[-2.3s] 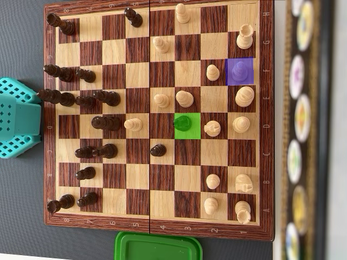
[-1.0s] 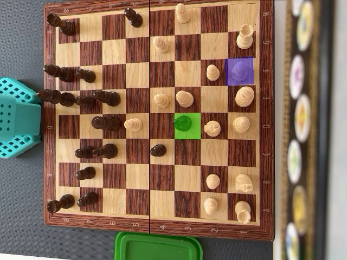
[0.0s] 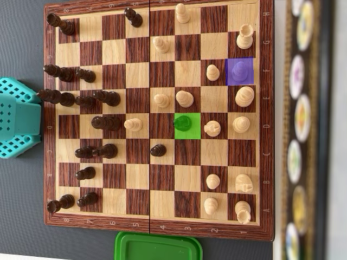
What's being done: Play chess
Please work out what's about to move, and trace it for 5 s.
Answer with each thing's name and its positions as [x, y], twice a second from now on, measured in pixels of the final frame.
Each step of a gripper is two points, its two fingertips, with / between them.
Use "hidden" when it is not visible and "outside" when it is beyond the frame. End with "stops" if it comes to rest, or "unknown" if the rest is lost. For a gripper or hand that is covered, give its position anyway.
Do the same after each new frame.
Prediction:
gripper: outside outside [45, 86]/[45, 106] [57, 108]/[56, 126] [79, 111]/[78, 127] [128, 105]/[129, 121] [163, 105]/[163, 120] [167, 112]/[167, 126] [171, 117]/[171, 131] [174, 118]/[174, 136] [184, 119]/[185, 137]

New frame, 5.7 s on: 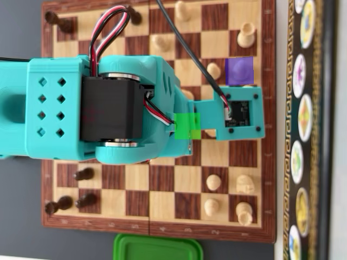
dark brown knight: hidden hidden hidden hidden [143, 214] [138, 237] [146, 253] [157, 253] [158, 250] stops
gripper: [181, 120]/[181, 137] [182, 120]/[183, 137] [183, 121]/[183, 122] [185, 130]/[185, 132] [148, 192]/[148, 194] [119, 251]/[118, 253] outside outside outside [126, 227]/[126, 227] [140, 158]/[140, 158]

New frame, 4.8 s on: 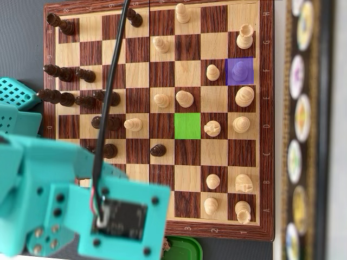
gripper: [127, 185]/[127, 185] [152, 112]/[152, 112] [169, 67]/[169, 67] [204, 60]/[204, 60] [217, 57]/[218, 63] [232, 56]/[235, 68] [232, 56]/[235, 70] [242, 58]/[245, 72] [243, 58]/[246, 71] [246, 60]/[249, 73] [246, 60]/[247, 66]

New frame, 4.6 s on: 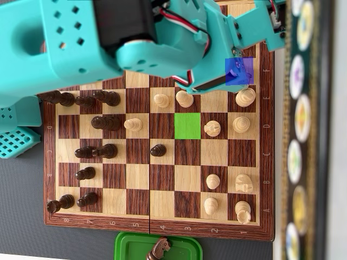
white bishop: [240, 71] [241, 69] [239, 67] [230, 61] [226, 61] [223, 65] [210, 76] [188, 96] hidden hidden hidden
gripper: [246, 60]/[249, 73] [246, 61]/[247, 66] [245, 59]/[246, 64] [237, 58]/[239, 63] [234, 59]/[235, 64] [228, 61]/[229, 66] [218, 75]/[220, 81] [199, 95]/[199, 101] [191, 116]/[191, 123] [184, 118]/[184, 124] [183, 119]/[183, 125]

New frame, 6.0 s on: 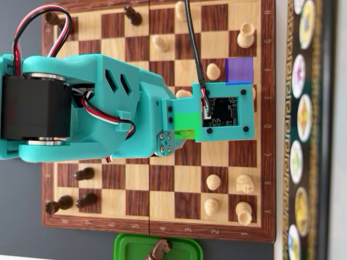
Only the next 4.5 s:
gripper: [186, 120]/[186, 125] [183, 120]/[183, 128] [191, 118]/[191, 128] [192, 127]/[191, 138] [184, 124]/[183, 137] [136, 134]/[135, 147] [123, 126]/[121, 142] [54, 103]/[52, 125] outside outside

